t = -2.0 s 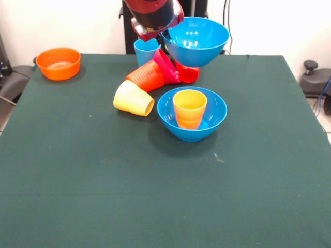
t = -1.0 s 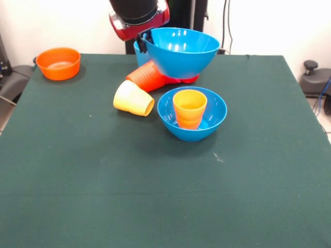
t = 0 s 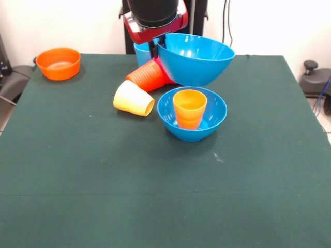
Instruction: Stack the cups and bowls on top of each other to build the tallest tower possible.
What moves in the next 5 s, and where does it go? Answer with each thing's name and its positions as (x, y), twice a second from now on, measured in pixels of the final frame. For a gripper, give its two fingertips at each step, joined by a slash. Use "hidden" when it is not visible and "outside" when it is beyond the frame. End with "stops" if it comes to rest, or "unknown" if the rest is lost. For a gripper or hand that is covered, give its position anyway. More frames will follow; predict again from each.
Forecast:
blue bowl: (195, 59) (190, 61) (187, 63) (188, 64) (189, 65) (190, 64) (190, 66) (191, 75) (193, 84) (192, 86) (188, 84)
gripper: (160, 56)/(160, 56) (155, 57)/(155, 57) (151, 58)/(151, 58) (152, 61)/(152, 61) (154, 61)/(154, 61) (154, 60)/(154, 60) (155, 62)/(155, 62) (155, 73)/(155, 73) (158, 81)/(158, 81) (159, 84)/(159, 84) (155, 81)/(155, 81)

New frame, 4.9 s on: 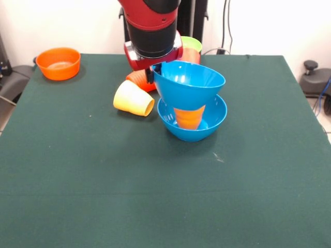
blue bowl: (189, 84) (187, 83) (189, 83) (194, 83) (195, 83) (196, 81) (198, 79) (200, 75) stops
yellow-orange cup: (189, 111) (188, 110) (189, 110) (190, 111) (190, 111) (191, 110) (193, 108) (195, 106) (192, 105) stops
gripper: (156, 82)/(156, 82) (154, 83)/(154, 83) (157, 82)/(157, 82) (161, 80)/(161, 80) (163, 78)/(163, 78) (164, 77)/(164, 77) (167, 76)/(167, 76) (169, 73)/(169, 73) stops

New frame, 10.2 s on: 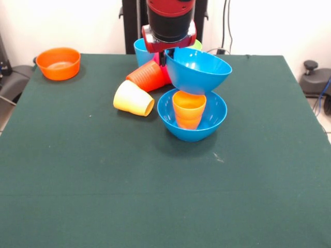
blue bowl: (198, 70) (198, 70) (197, 70) (194, 71) (191, 74) (191, 74) (191, 73) (193, 73) (193, 72) (194, 70) (194, 68)
gripper: (168, 66)/(168, 66) (168, 65)/(168, 65) (167, 65)/(167, 65) (163, 67)/(163, 67) (161, 75)/(161, 75) (161, 76)/(161, 76) (161, 74)/(161, 74) (162, 73)/(162, 73) (163, 71)/(163, 71) (164, 70)/(164, 70) (163, 63)/(163, 63)

